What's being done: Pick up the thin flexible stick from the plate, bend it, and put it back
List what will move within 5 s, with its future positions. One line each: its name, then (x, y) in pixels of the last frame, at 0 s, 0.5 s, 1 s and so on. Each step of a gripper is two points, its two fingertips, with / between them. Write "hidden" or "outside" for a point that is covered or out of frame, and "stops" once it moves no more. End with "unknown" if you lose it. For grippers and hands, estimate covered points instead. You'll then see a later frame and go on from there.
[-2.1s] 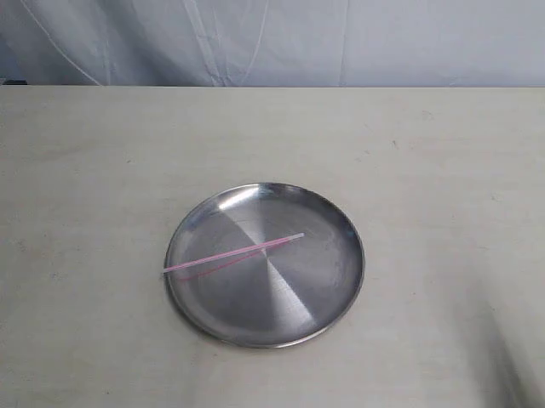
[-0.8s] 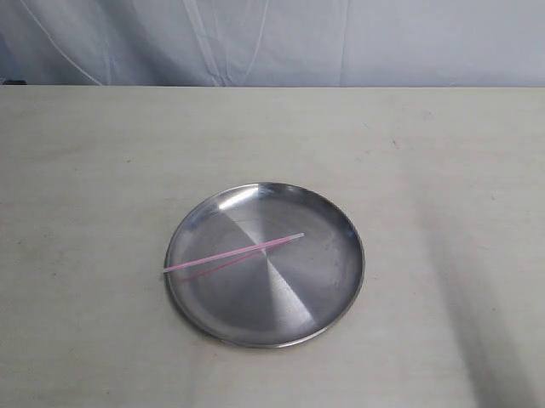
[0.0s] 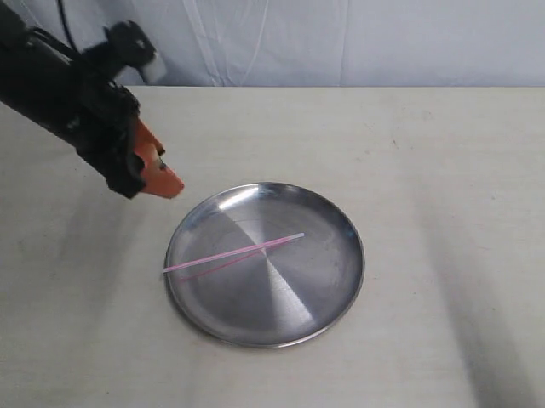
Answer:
thin pink glow stick: (233, 252) (233, 252) (233, 252) (237, 252) (254, 221) (288, 150) (324, 90) (339, 63) (343, 72) (343, 74) (348, 69)
robot's left gripper: (159, 155)/(176, 190) (206, 208)/(213, 247) (200, 237)/(206, 273) (201, 260)/(203, 273) (220, 249)/(221, 252) (267, 172)/(268, 175) (317, 121)/(319, 123) (325, 112)/(327, 113) (325, 124)/(327, 126) (324, 128)/(326, 130) (333, 117)/(334, 118)
robot's right gripper: outside outside outside outside outside outside (494, 29)/(543, 72) outside/(450, 12) outside/(388, 9) outside outside

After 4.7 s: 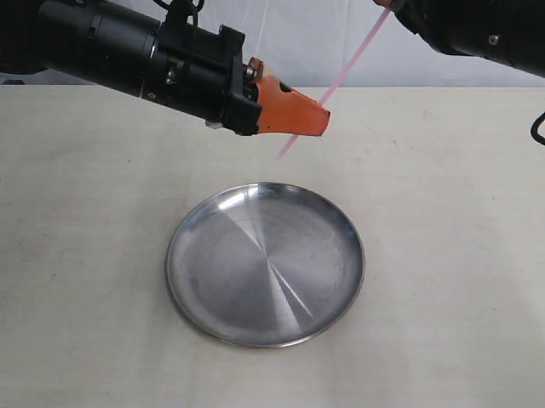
thin pink glow stick: (344, 72) (351, 66) (361, 44) (365, 31) (365, 26) (351, 51) (339, 63) (334, 68) (332, 71) (328, 73) (322, 77)
robot's left gripper: (328, 123)/(330, 124) (341, 108)/(343, 109) (351, 80)/(353, 80) (350, 55)/(352, 55) (328, 32)/(331, 32) (341, 20)/(344, 19) (352, 23)/(355, 22) (353, 23)/(355, 22) (352, 26)/(354, 25) (349, 29)/(351, 29) (347, 39)/(349, 39)
robot's right gripper: outside outside outside outside outside (361, 32)/(363, 33) (341, 43)/(343, 44) (338, 47)/(340, 48) (336, 50)/(338, 51) (334, 53)/(336, 54) (328, 63)/(330, 64)

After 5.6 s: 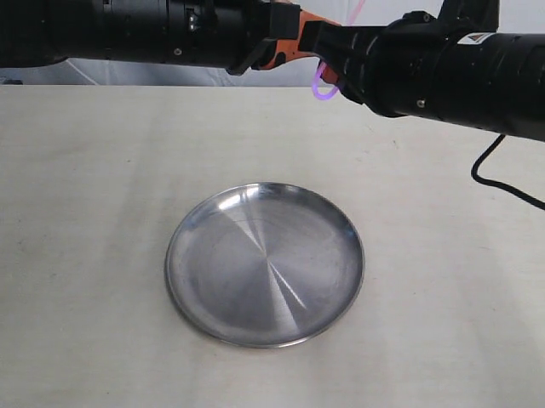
thin pink glow stick: (316, 82) (315, 84) (315, 84) (307, 92) (276, 115) (284, 125) (283, 187) (260, 232) (255, 241) stops
robot's left gripper: (346, 43)/(347, 43) (345, 45)/(347, 45) (345, 44)/(347, 43) (322, 59)/(323, 59) (258, 71)/(258, 71) (169, 76)/(170, 76) (132, 88)/(132, 88) (90, 113)/(90, 113) (12, 128)/(12, 128) outside outside
robot's right gripper: (317, 64)/(319, 65) (317, 65)/(319, 65) (318, 61)/(320, 62) (315, 69)/(317, 69) (312, 62)/(314, 63) (316, 64)/(318, 64) (308, 138)/(310, 138) (291, 167)/(323, 165) (346, 119)/(346, 119) (415, 60)/(415, 59) outside

